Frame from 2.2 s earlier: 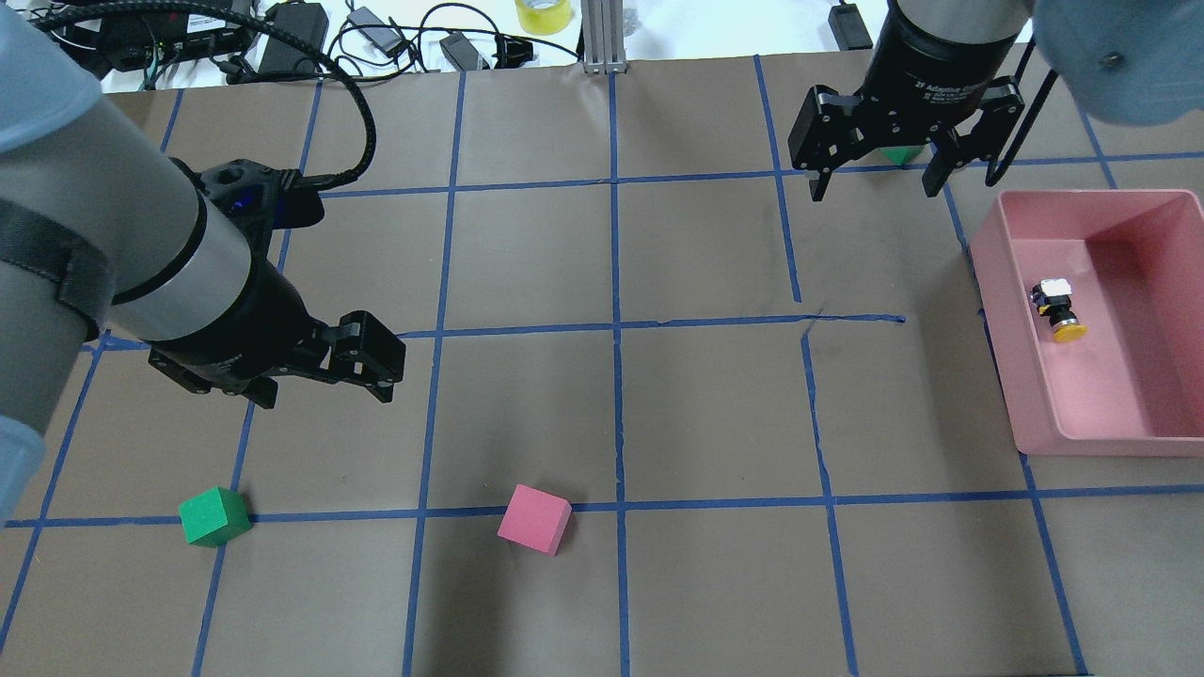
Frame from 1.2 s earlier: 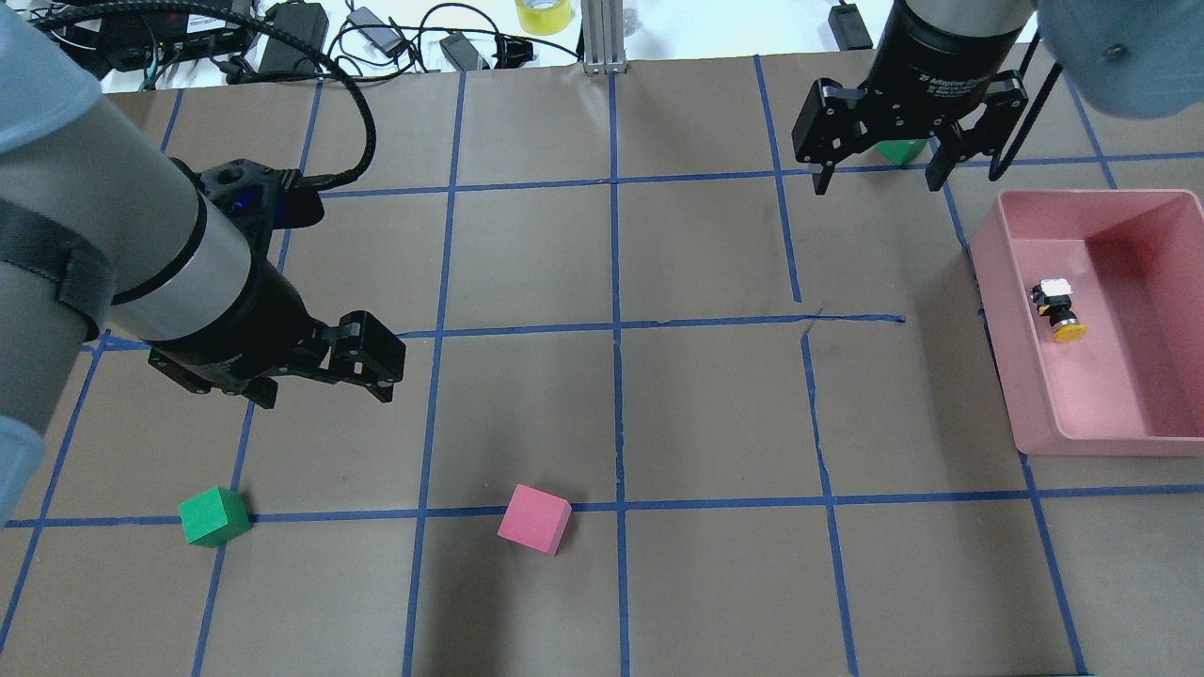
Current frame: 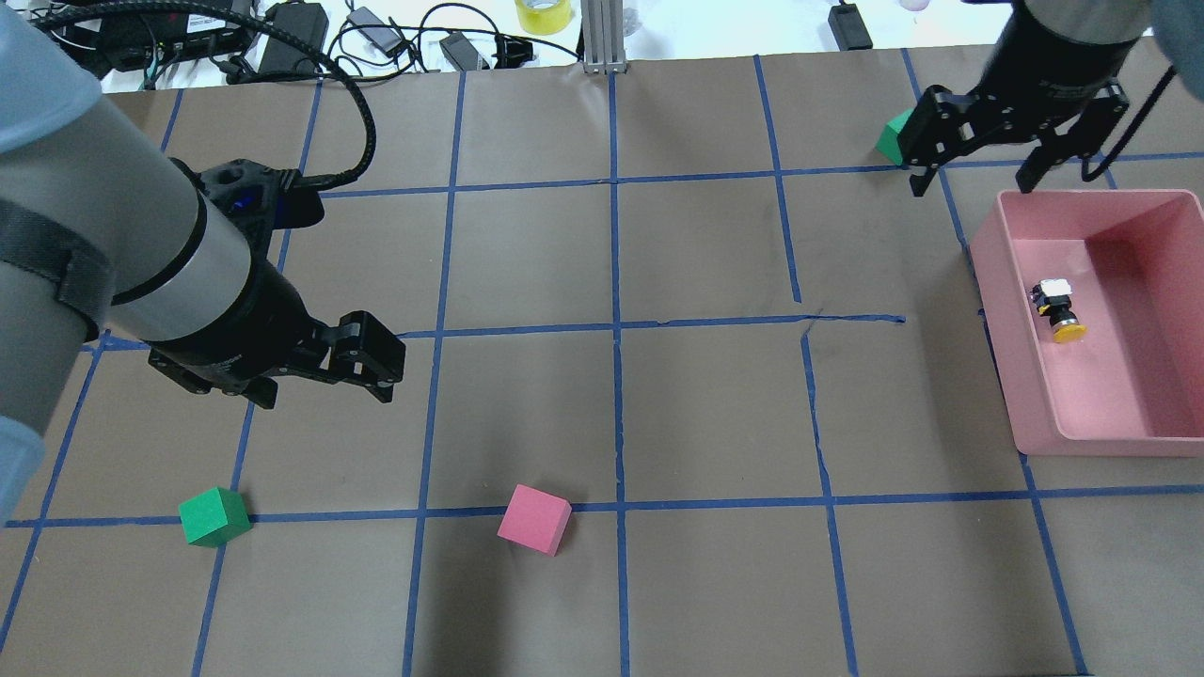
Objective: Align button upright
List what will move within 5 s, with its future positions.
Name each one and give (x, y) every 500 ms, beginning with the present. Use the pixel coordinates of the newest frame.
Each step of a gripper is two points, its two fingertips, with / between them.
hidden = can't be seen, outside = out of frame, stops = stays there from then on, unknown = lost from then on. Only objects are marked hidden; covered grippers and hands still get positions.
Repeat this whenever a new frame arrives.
yellow-capped push button: (1057, 310) (1057, 310) (1057, 310) (1057, 310) (1058, 311) (1062, 312) (1068, 312) (1089, 293) (1118, 256) (1075, 197) (893, 182)
robot's right gripper: (920, 189)/(1018, 185) (1039, 198)/(1130, 196) (1075, 239)/(1156, 237) (1081, 282)/(1160, 280) (1072, 304)/(1150, 301) (1066, 322)/(1137, 321) (1066, 331)/(1115, 331) (1088, 312)/(1121, 312) (1122, 280)/(1159, 279) (1101, 206)/(1140, 203) (889, 194)/(923, 193)

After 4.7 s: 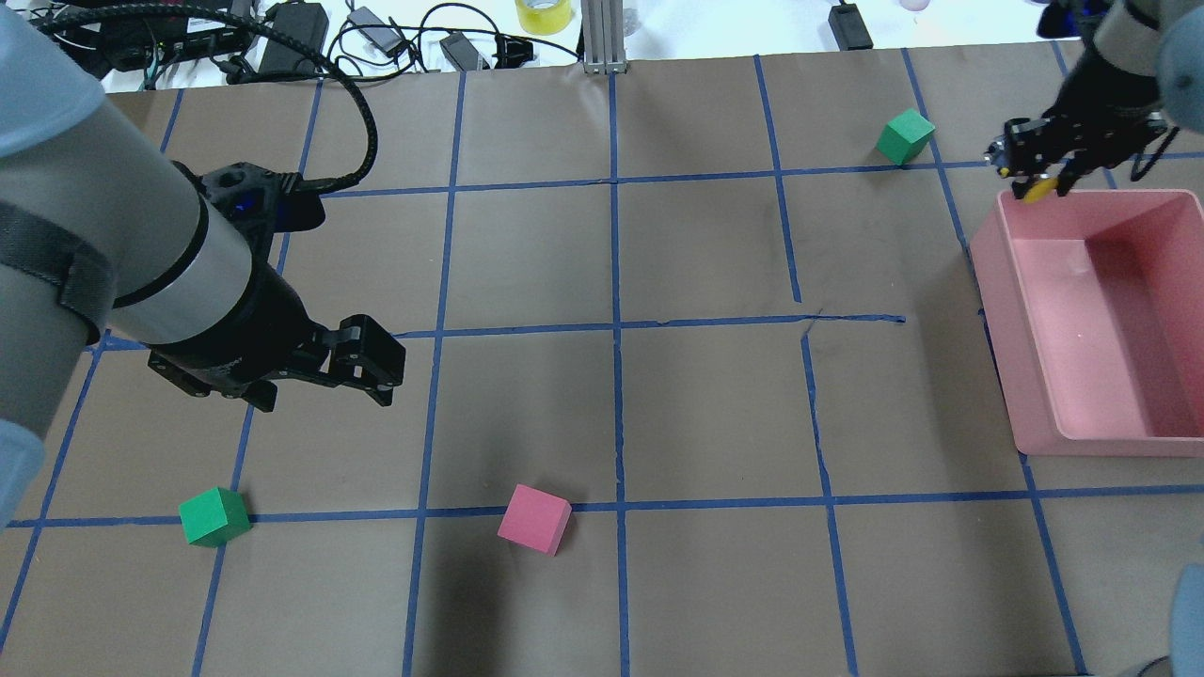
yellow-capped push button: (1021, 169) (805, 191) (711, 220) (631, 248) (598, 266) (590, 275) stops
robot's right gripper: (1029, 190)/(1066, 187) (799, 207)/(831, 208) (660, 249)/(689, 251) (604, 270)/(632, 275) (592, 280)/(618, 287) (573, 279)/(619, 291) (606, 248)/(675, 262) (753, 215)/(835, 228) (828, 210)/(926, 225) (835, 219)/(939, 233) (839, 238)/(940, 243)

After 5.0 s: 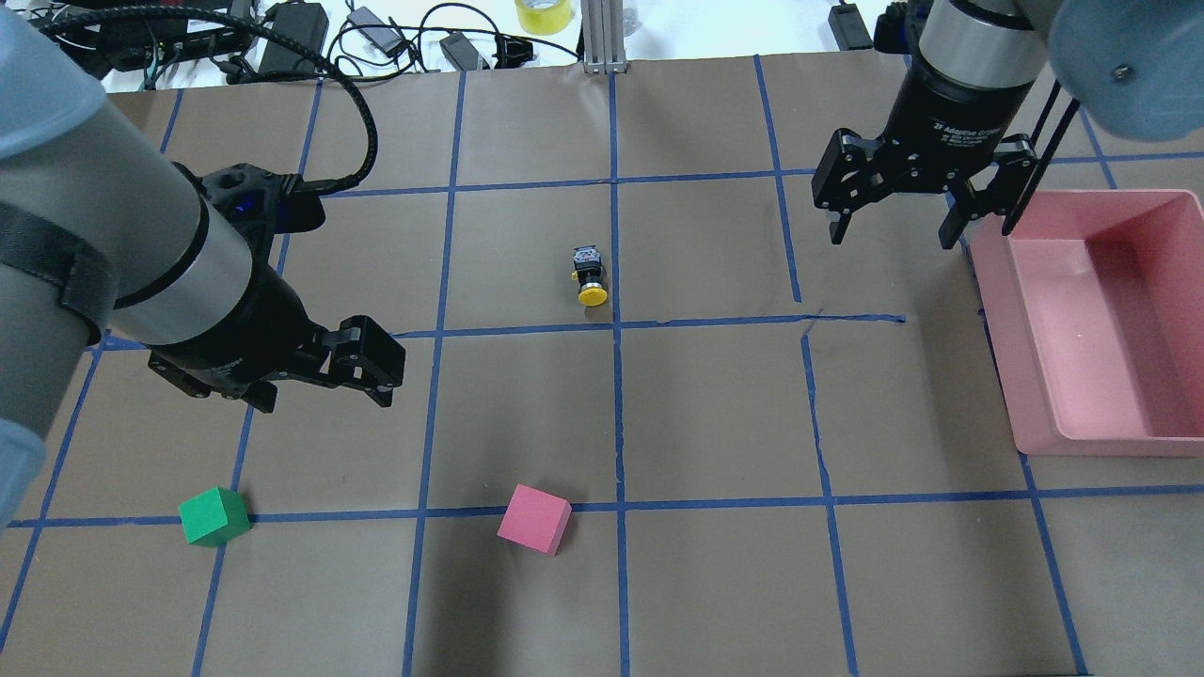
robot's left gripper: (277, 401)/(384, 395) (277, 401)/(384, 395) (277, 401)/(385, 395) (278, 401)/(385, 395) (282, 405)/(389, 397) (314, 413)/(414, 404) (388, 401)/(478, 391) (467, 373)/(551, 367) (490, 282)/(578, 282) (515, 306)/(600, 292) (538, 329)/(614, 305)

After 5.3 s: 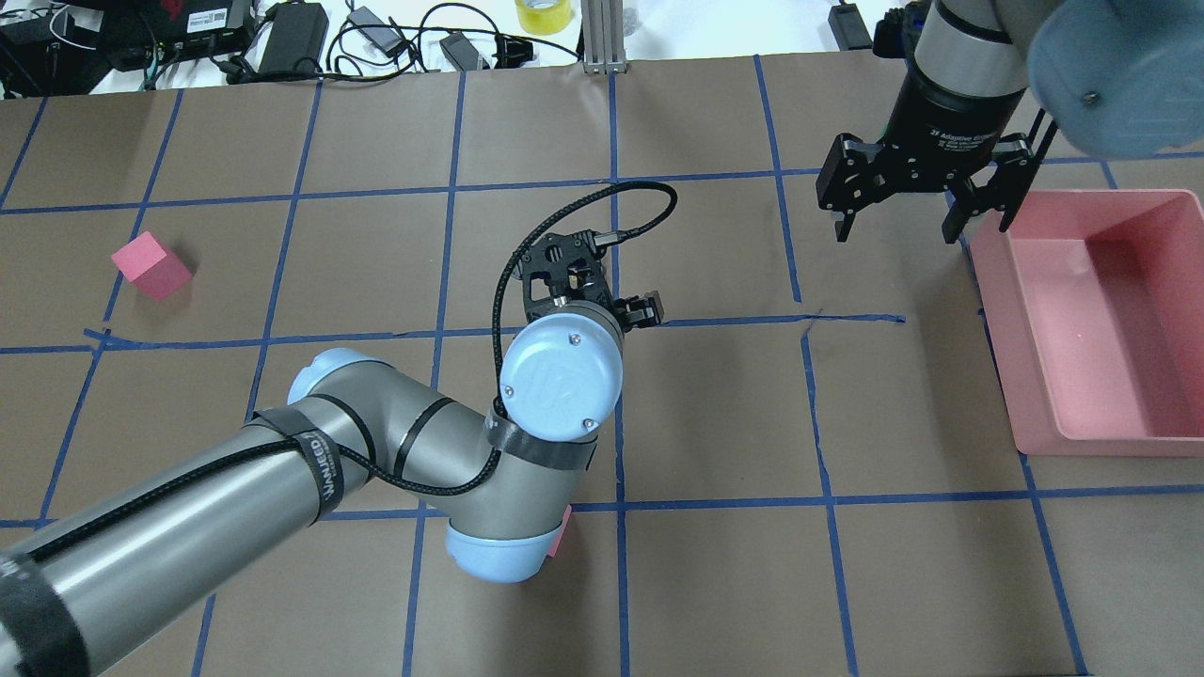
yellow-capped push button: hidden (589, 276) (589, 276) (589, 276) hidden hidden hidden hidden hidden hidden (613, 307)
robot's left gripper: (551, 324)/(624, 302) (567, 315)/(635, 299) (579, 323)/(644, 312) (589, 310)/(653, 304) (567, 288)/(631, 283) (559, 276)/(620, 270) (560, 283)/(618, 277) (575, 279)/(602, 276) (565, 268)/(592, 264) (586, 282)/(613, 271) (603, 316)/(627, 298)

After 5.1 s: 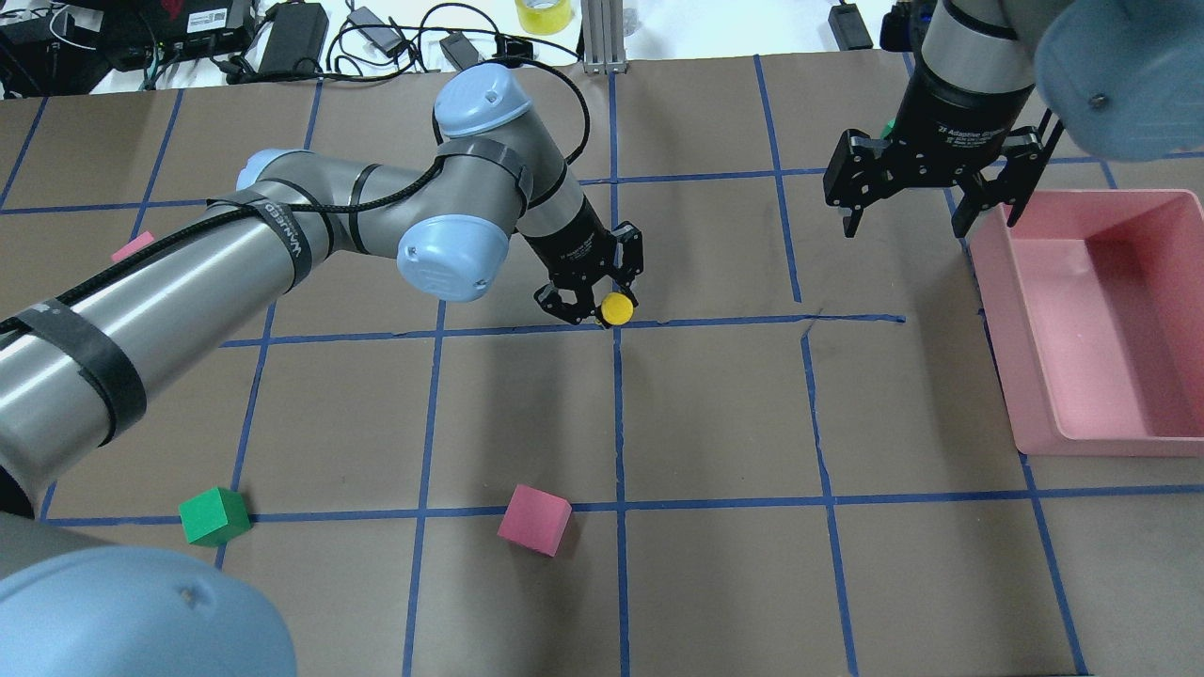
robot's left gripper: (602, 319)/(625, 300) (616, 313)/(636, 293) (611, 318)/(631, 298) (608, 319)/(632, 298) (551, 300)/(607, 256) (425, 262)/(506, 237) (294, 195)/(396, 198) (269, 170)/(368, 174) (267, 166)/(364, 178) (265, 178)/(364, 189) (258, 183)/(359, 183)

